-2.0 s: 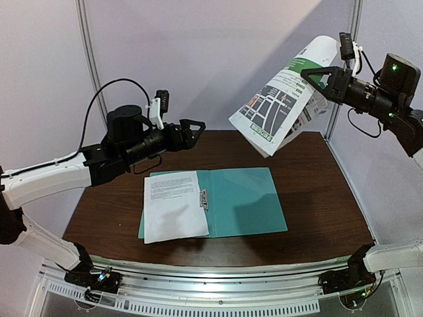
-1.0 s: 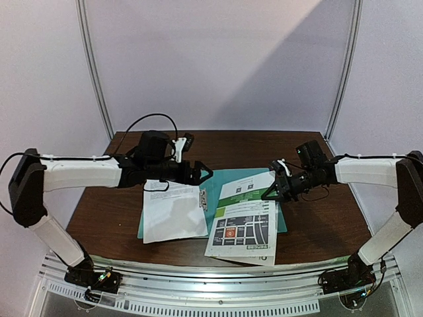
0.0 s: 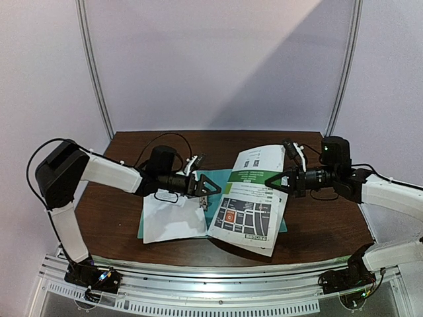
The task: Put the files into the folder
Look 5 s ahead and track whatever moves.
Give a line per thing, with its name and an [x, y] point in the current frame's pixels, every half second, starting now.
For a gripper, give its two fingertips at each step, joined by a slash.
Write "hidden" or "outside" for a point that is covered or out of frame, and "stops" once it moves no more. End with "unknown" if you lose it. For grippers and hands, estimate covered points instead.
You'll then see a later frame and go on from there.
map flyer with green stripe: [251, 199] [247, 198] [243, 197] [239, 197] [226, 213] [224, 217] [229, 212] [235, 209] [239, 206] [244, 203] [247, 201]
robot's left gripper: [210, 192]/[220, 190] [222, 194]/[223, 191] [224, 187]/[223, 185] [221, 188]/[221, 188] [210, 210]/[210, 210] [206, 211]/[206, 211] [213, 197]/[213, 197] [216, 201]/[216, 201] [220, 198]/[220, 198] [224, 196]/[224, 196] [227, 194]/[227, 194]
robot's right gripper: [266, 183]/[266, 183] [266, 185]/[266, 185] [265, 186]/[265, 186] [261, 184]/[269, 179] [269, 171]/[288, 170] [265, 169]/[280, 169] [259, 170]/[271, 170] [257, 170]/[269, 170] [260, 162]/[271, 163] [253, 163]/[263, 164] [251, 165]/[260, 165]

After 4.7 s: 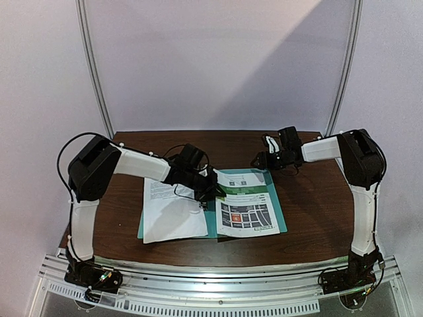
map flyer with green stripe: [245, 202] [248, 199] [250, 198] [250, 198] [249, 198] [249, 198] [249, 198] [248, 198] [248, 200] [245, 222] [242, 229]
teal folder: [212, 203] [213, 201] [214, 201] [214, 201] [214, 201] [214, 201] [214, 201] [214, 201] [214, 203] [210, 219] [206, 226]
white text document: [174, 206] [175, 205] [176, 203] [176, 203] [176, 203] [176, 203] [176, 203] [176, 204] [176, 205] [169, 217] [165, 223]
robot's left gripper: [225, 195]/[225, 195] [228, 192]/[228, 192] [230, 191]/[230, 191] [225, 189]/[231, 185] [216, 179]/[226, 174] [211, 174]/[220, 172] [220, 163]/[231, 165] [217, 164]/[227, 164] [227, 168]/[234, 168] [231, 183]/[238, 184] [227, 190]/[234, 190]
robot's right gripper: [252, 164]/[262, 165] [251, 165]/[260, 166] [250, 165]/[258, 166] [250, 163]/[259, 164] [252, 152]/[262, 153] [262, 150]/[278, 153] [276, 180]/[295, 186] [283, 184]/[303, 191] [286, 191]/[306, 197] [285, 222]/[303, 233] [277, 251]/[294, 259]

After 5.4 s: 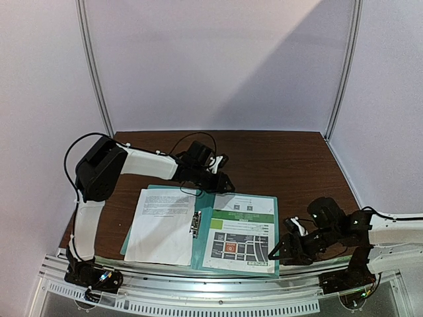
map flyer with green stripe: [241, 231] [241, 231] [240, 231] [235, 231] [235, 231] [235, 231] [235, 231] [234, 231] [237, 224] [247, 205] [259, 189]
teal folder: [204, 228] [204, 228] [203, 228] [199, 227] [199, 227] [199, 227] [199, 227] [199, 226] [203, 220] [216, 205] [228, 193]
white text document: [163, 226] [163, 226] [162, 225] [157, 222] [157, 222] [157, 222] [157, 222] [157, 221] [162, 215] [177, 200] [194, 195]
robot's left gripper: [227, 190]/[234, 190] [227, 190]/[235, 189] [226, 190]/[233, 189] [226, 188]/[233, 188] [220, 186]/[227, 186] [209, 189]/[217, 190] [210, 189]/[217, 190] [210, 190]/[218, 191] [210, 190]/[218, 191] [209, 181]/[218, 181] [185, 161]/[196, 160]
robot's right gripper: [269, 258]/[284, 264] [266, 266]/[282, 270] [266, 266]/[276, 270] [271, 259]/[271, 259] [263, 259]/[275, 263] [261, 270]/[273, 274] [260, 270]/[268, 274] [259, 264]/[264, 267] [264, 264]/[264, 264] [270, 238]/[270, 238] [286, 209]/[286, 209]

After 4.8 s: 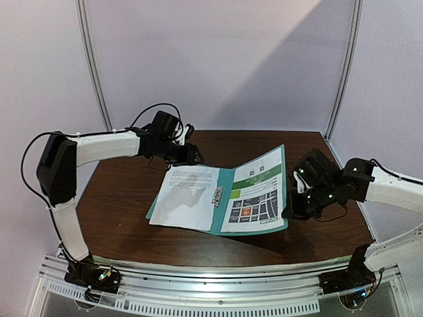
map flyer with green stripe: [255, 194] [267, 178] [272, 165] [263, 160] [255, 158] hidden hidden hidden hidden hidden hidden
teal folder: [225, 195] [236, 186] [243, 180] [239, 178] [236, 175] [232, 178] [227, 183] [225, 187] [225, 187] [229, 186] [243, 187]
white text document: [188, 196] [207, 194] [220, 192] [221, 192] [223, 190] [223, 190] [223, 190] [223, 190] [223, 190] [227, 189] [242, 189]
robot's left gripper: [192, 162]/[203, 161] [166, 183]/[176, 182] [171, 192]/[179, 192] [186, 197]/[190, 197] [193, 196]/[196, 196] [194, 195]/[197, 195] [170, 175]/[185, 175] [170, 179]/[184, 177] [187, 183]/[198, 182] [195, 185]/[204, 185] [214, 184]/[221, 184]
robot's right gripper: [283, 215]/[284, 215] [297, 186]/[297, 186] [290, 164]/[290, 163] [276, 160]/[276, 160] [263, 158]/[263, 158] [252, 160]/[253, 160] [226, 141]/[237, 142] [243, 151]/[260, 152] [251, 178]/[264, 178] [252, 191]/[261, 191] [268, 194]/[277, 194]

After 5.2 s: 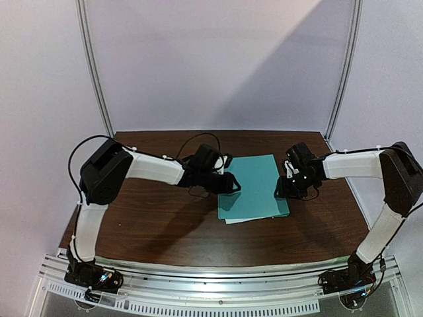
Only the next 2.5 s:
robot's left gripper: [233, 189]/[240, 189] [258, 200]/[264, 200] [231, 165]/[240, 164] [161, 132]/[184, 133] [117, 137]/[145, 136] [83, 167]/[108, 161]
robot's right gripper: [276, 195]/[286, 196] [289, 192]/[300, 193] [272, 165]/[285, 166] [268, 141]/[289, 141] [271, 147]/[291, 147] [280, 155]/[302, 155]

